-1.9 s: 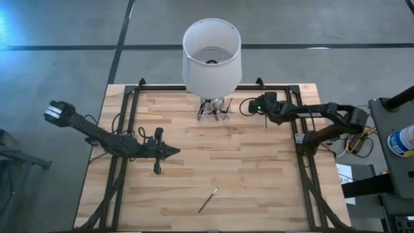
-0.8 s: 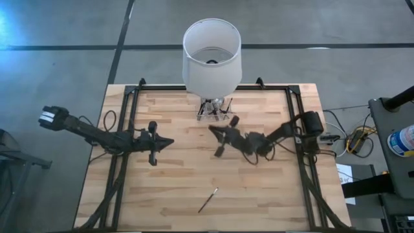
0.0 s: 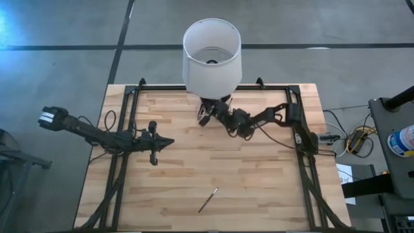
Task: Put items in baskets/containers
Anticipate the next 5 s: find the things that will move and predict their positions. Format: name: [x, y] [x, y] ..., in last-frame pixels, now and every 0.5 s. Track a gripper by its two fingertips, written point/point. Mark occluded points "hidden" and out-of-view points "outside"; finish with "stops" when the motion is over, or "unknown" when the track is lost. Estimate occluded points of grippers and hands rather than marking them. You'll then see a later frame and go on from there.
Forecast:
robot's left gripper: [174, 140]/[174, 140] [174, 140]/[174, 140] [174, 140]/[174, 140] [174, 140]/[174, 140] [174, 140]/[174, 140] [175, 141]/[175, 141] [186, 155]/[186, 155] [205, 176]/[205, 176] [216, 190]/[217, 194] [215, 187]/[216, 192] [208, 189]/[208, 189]
robot's right gripper: [201, 96]/[201, 96] [205, 93]/[205, 93] [207, 95]/[210, 93] [209, 94]/[210, 93] [211, 103]/[212, 103] [225, 115]/[225, 115] [247, 125]/[247, 125] [249, 127]/[249, 127] stops

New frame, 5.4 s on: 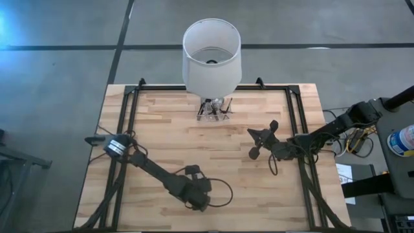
robot's left gripper: [204, 186]/[204, 186] [198, 185]/[198, 185] [200, 185]/[200, 185] [200, 181]/[201, 185] [199, 179]/[199, 183] [195, 176]/[196, 181] [197, 177]/[198, 180] [197, 179]/[197, 179] [196, 177]/[196, 177] [193, 174]/[193, 174] [193, 175]/[193, 175]

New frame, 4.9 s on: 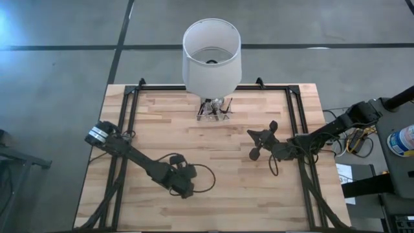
black and silver pen: hidden hidden hidden hidden hidden hidden hidden [189, 123] [193, 111] [196, 107] hidden
robot's left gripper: [192, 175]/[192, 175] [191, 165]/[192, 168] [191, 157]/[192, 160] [189, 157]/[190, 160] [189, 157]/[189, 158] [189, 151]/[189, 151] [190, 136]/[190, 136] [188, 117]/[188, 117] [190, 102]/[190, 102] [193, 96]/[193, 96] [196, 94]/[196, 94]

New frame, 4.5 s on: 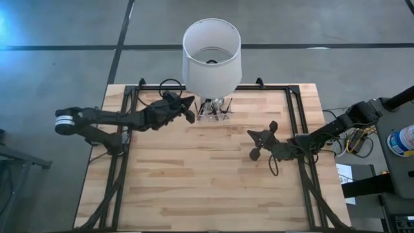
robot's left gripper: [193, 96]/[193, 96] [196, 94]/[196, 94] [201, 96]/[201, 96] [199, 97]/[199, 97] [190, 98]/[192, 99] [181, 117]/[182, 119] [174, 128]/[174, 128] [170, 130]/[170, 130] [167, 127]/[167, 127] [161, 117]/[161, 117] [159, 109]/[159, 109]
robot's right gripper: [247, 132]/[247, 132] [247, 132]/[247, 132] [247, 132]/[247, 132] [247, 132]/[247, 132] [247, 132]/[247, 132] [245, 138]/[245, 138] [248, 142]/[248, 142] [258, 138]/[258, 138] [265, 130]/[265, 130] [266, 120]/[266, 120] [272, 110]/[272, 110]

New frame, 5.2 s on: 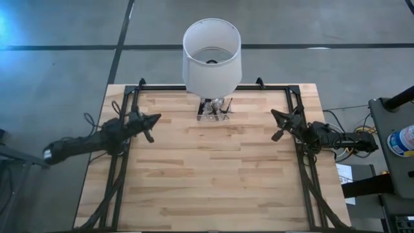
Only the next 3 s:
robot's left gripper: [161, 115]/[161, 115] [164, 128]/[164, 128] [163, 125]/[163, 125] stops

